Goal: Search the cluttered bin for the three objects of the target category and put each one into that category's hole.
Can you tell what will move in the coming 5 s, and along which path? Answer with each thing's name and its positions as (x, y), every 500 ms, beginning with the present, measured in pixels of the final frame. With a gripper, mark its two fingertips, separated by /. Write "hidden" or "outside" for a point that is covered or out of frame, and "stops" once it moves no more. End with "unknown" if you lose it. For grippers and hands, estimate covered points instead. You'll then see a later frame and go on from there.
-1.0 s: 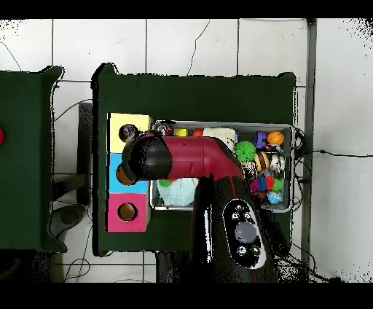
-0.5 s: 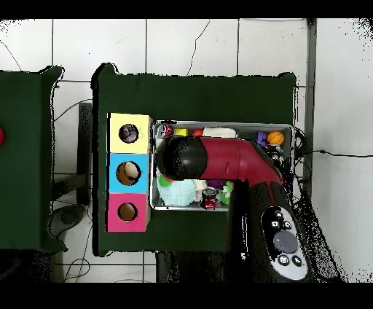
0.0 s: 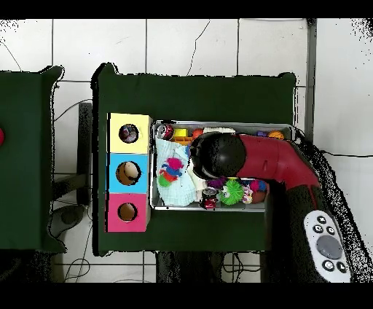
gripper: (208, 150)/(208, 150) (230, 142)/(230, 142) (249, 132)/(249, 132) (272, 127)/(272, 127) (277, 124)/(277, 124) (269, 130)/(269, 130) (258, 141)/(258, 141) (247, 150)/(247, 150) (241, 151)/(241, 151) (238, 155)/(238, 155) (243, 155)/(243, 155)

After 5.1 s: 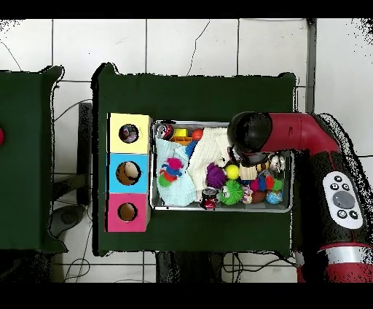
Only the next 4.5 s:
gripper: (246, 156)/(246, 156) (246, 160)/(246, 159) (242, 170)/(253, 165) (244, 178)/(255, 173) (247, 186)/(257, 182) (248, 194)/(258, 189) (248, 198)/(258, 193) (249, 199)/(259, 194) (250, 198)/(258, 194) (255, 195)/(255, 195)

